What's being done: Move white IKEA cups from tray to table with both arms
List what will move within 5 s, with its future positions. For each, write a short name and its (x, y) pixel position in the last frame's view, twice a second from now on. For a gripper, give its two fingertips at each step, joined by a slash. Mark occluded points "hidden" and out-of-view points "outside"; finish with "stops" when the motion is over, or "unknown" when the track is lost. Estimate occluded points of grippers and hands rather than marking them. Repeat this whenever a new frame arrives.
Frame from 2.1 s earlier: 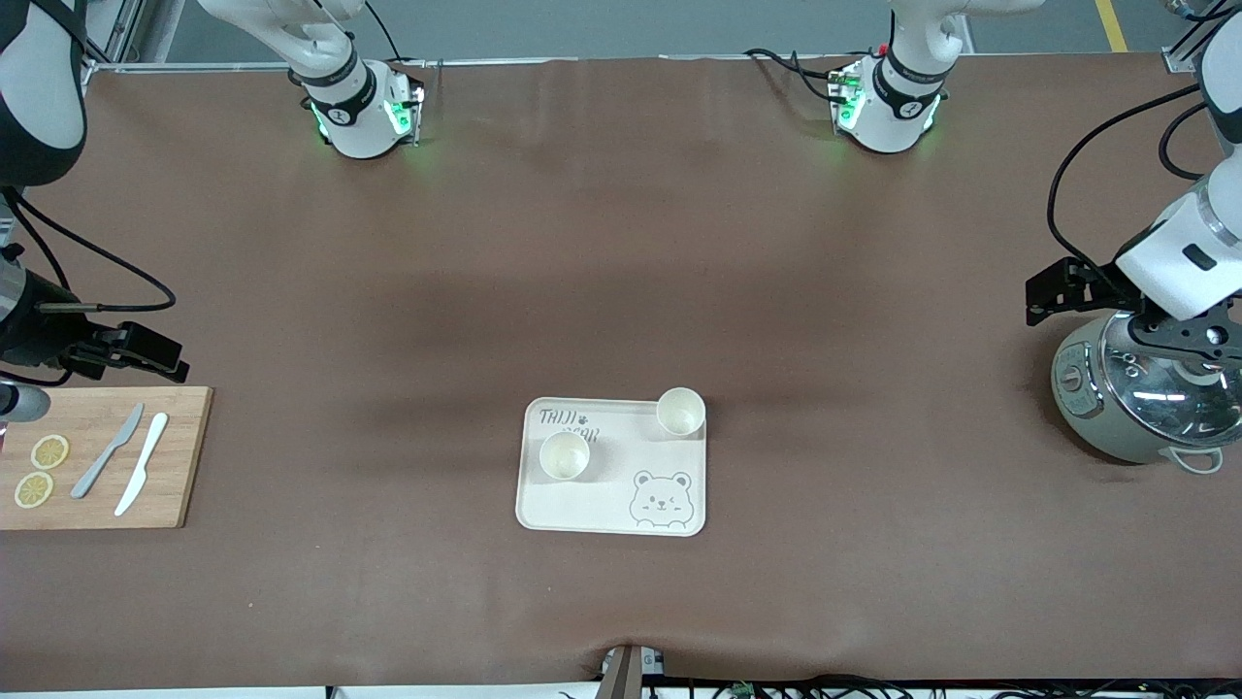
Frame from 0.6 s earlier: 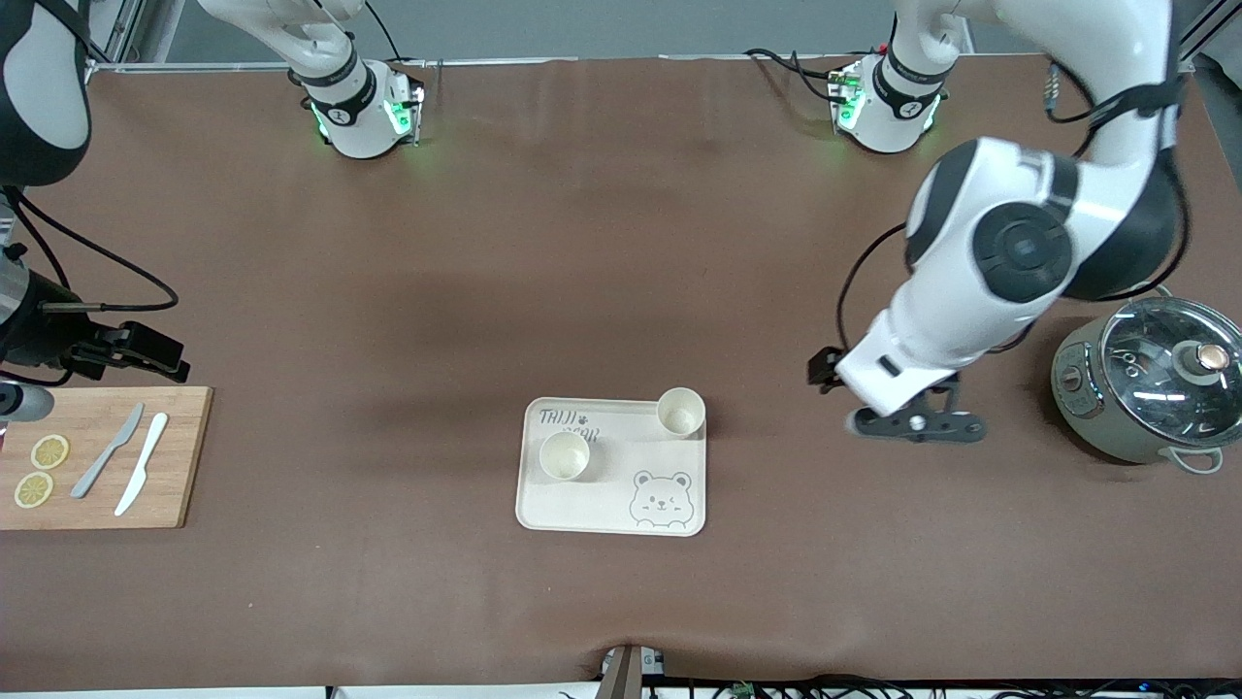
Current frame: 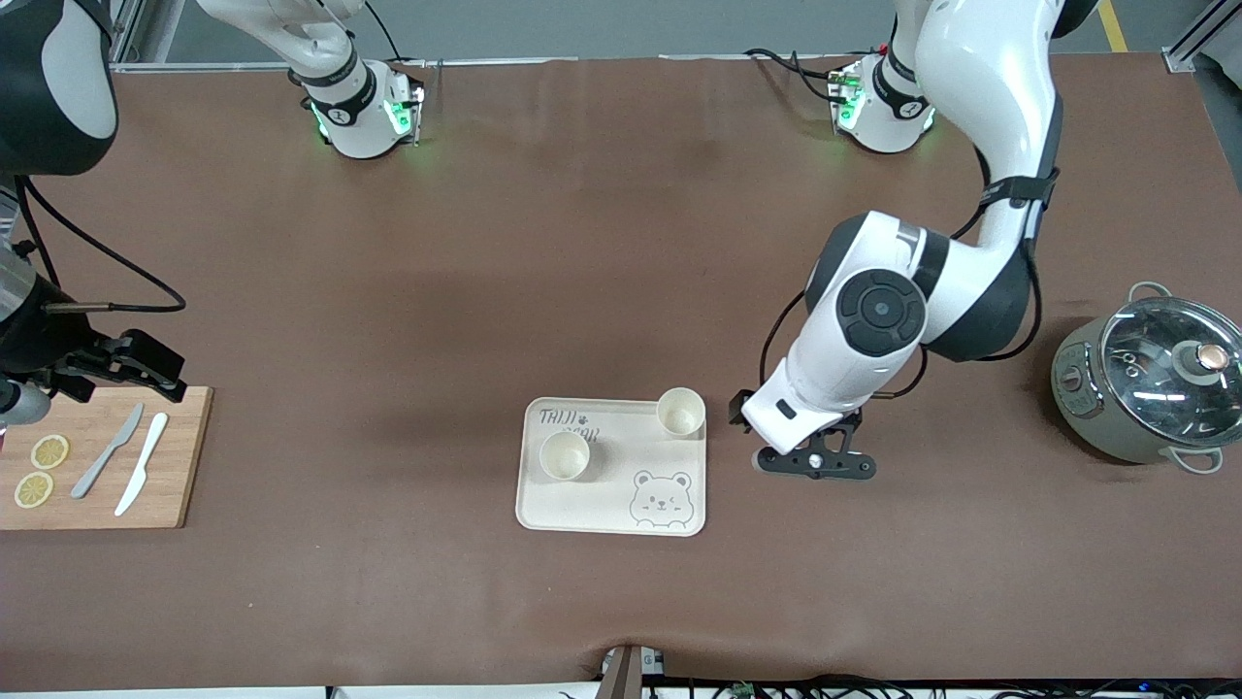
white cup: (679, 412) (679, 412) (679, 412) (679, 412) (679, 412) (680, 412) (682, 412) (710, 414) (766, 415) (865, 404) (903, 393)
robot's left gripper: (747, 426)/(812, 432) (688, 436)/(748, 439) (674, 430)/(730, 432) (683, 423)/(738, 424) (680, 413)/(733, 416) (691, 416)/(719, 415) (703, 415)/(704, 415) (713, 421)/(715, 420) (785, 415)/(787, 415) (902, 409)/(904, 409) (930, 402)/(932, 402)
robot's right gripper: (97, 395)/(180, 395) (97, 393)/(182, 382) (96, 384)/(182, 372) (100, 383)/(185, 370) (147, 381)/(231, 363) (169, 379)/(253, 358) (163, 381)/(246, 362) (111, 386)/(194, 374) (135, 394)/(215, 382) (267, 434)/(335, 441) (395, 456)/(453, 471)

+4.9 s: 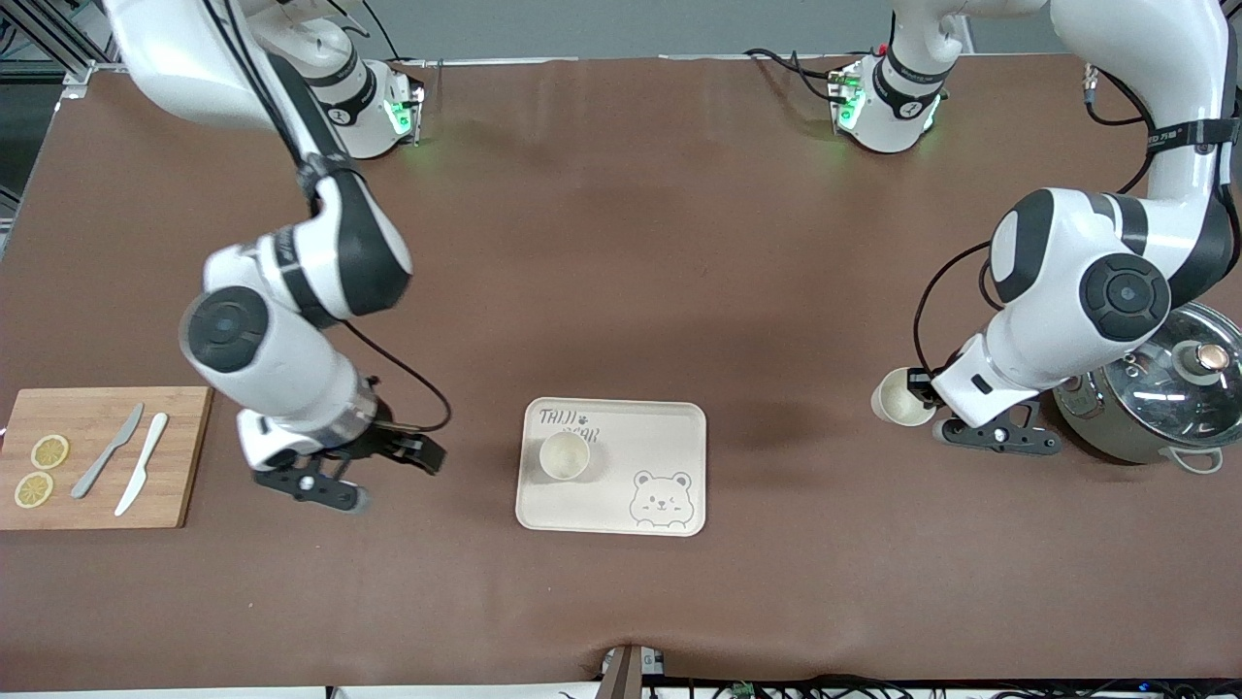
white cup: (900, 398) (916, 369) (906, 346) (922, 342) stops
robot's left gripper: (927, 402)/(929, 402) (942, 375)/(944, 376) (931, 350)/(933, 351) (945, 345)/(947, 345) (944, 350)/(946, 350) (942, 348)/(944, 348) (943, 346)/(945, 347) (944, 346)/(946, 346) (941, 346)/(943, 346) (937, 345)/(941, 346) (916, 338)/(954, 346)
robot's right gripper: (373, 450)/(431, 466) (450, 462)/(506, 472) (482, 463)/(536, 470) (498, 457)/(552, 462) (510, 450)/(563, 454) (522, 451)/(574, 454) (522, 451)/(574, 454) (529, 455)/(565, 457) (540, 458)/(550, 459) (545, 459)/(546, 459) (537, 461)/(539, 461)

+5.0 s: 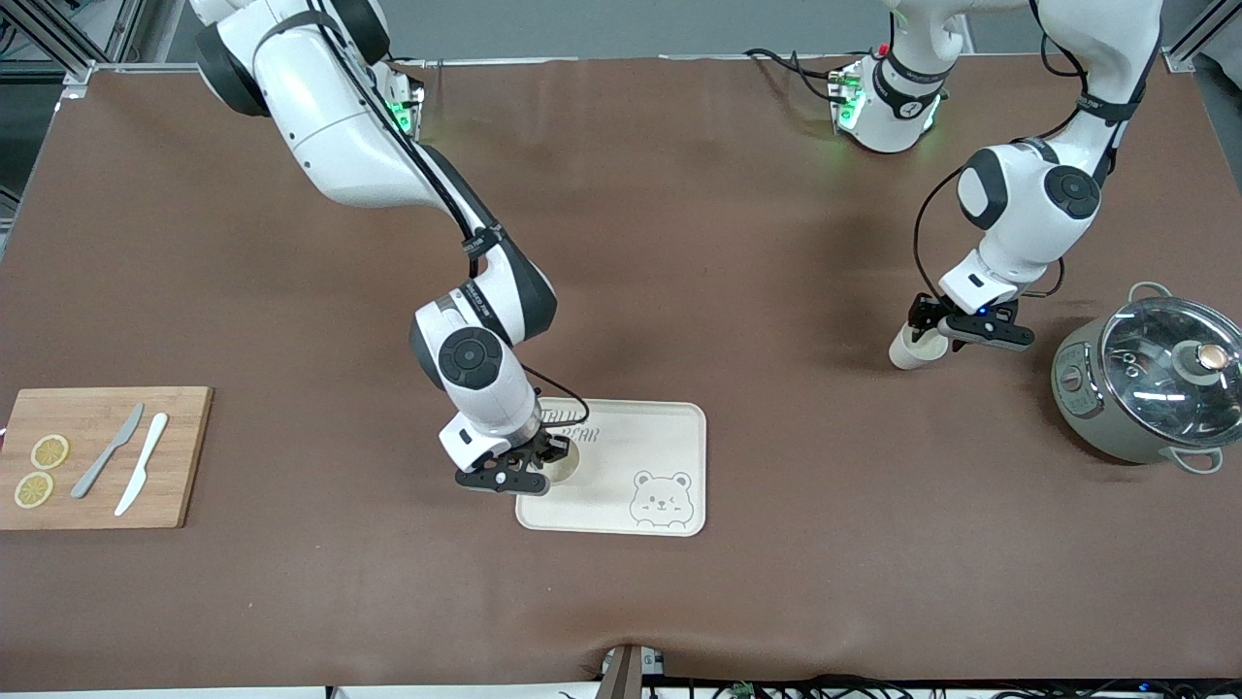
white cup: (557, 458) (494, 443) (430, 428) (384, 417) (351, 410) (329, 414) (326, 422) stops
robot's left gripper: (916, 338)/(953, 346) (916, 338)/(954, 346) (912, 336)/(950, 344) (916, 330)/(953, 340) (940, 335)/(980, 348) (989, 374)/(1035, 386) (976, 432)/(1024, 440) (944, 422)/(1008, 428) (960, 376)/(1030, 381) (982, 333)/(1057, 339) (1002, 291)/(1082, 298)
robot's right gripper: (537, 461)/(539, 461) (480, 443)/(482, 443) (412, 434)/(414, 434) (358, 419)/(361, 419) (334, 418)/(336, 418) (302, 420)/(304, 420) (307, 429)/(310, 428) (314, 435)/(316, 435) (313, 436)/(317, 435) (298, 437)/(330, 433) (270, 439)/(323, 430)

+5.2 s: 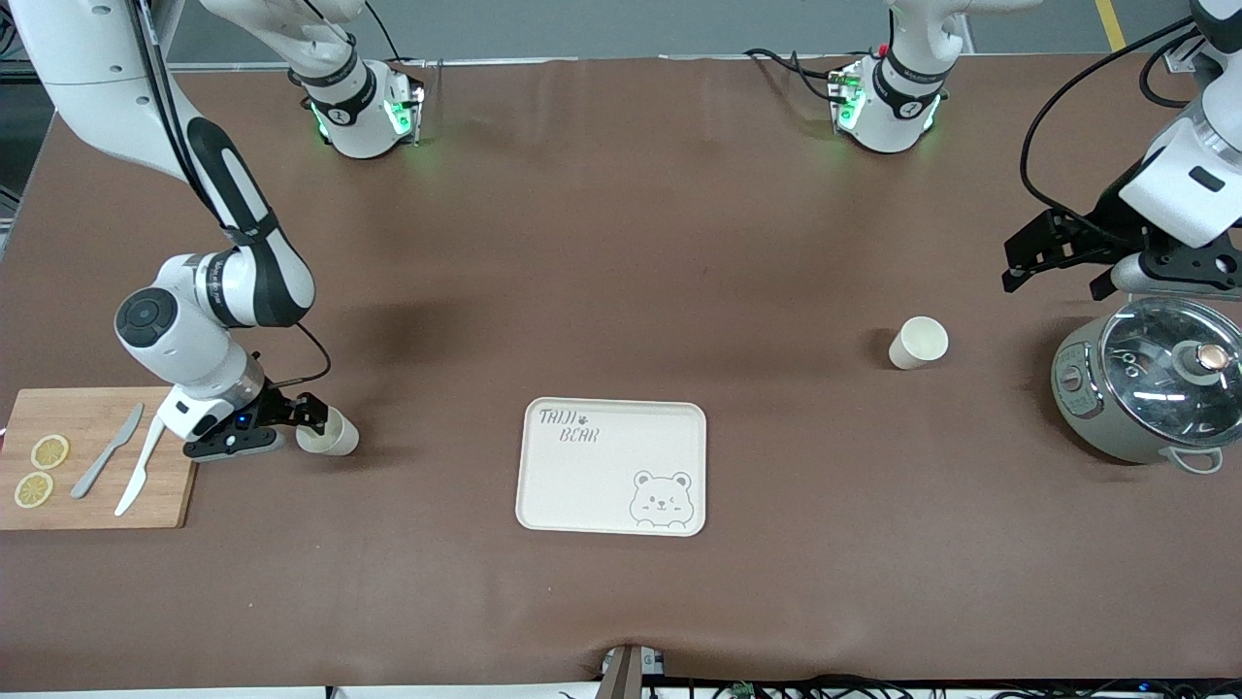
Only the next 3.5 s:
robot's left gripper: (1008, 286)/(1090, 293) (1017, 263)/(1100, 275) stops
robot's right gripper: (267, 439)/(320, 430) (247, 420)/(302, 412) (212, 400)/(271, 392) (140, 367)/(209, 357) (122, 334)/(195, 331) (150, 330)/(223, 329) stops

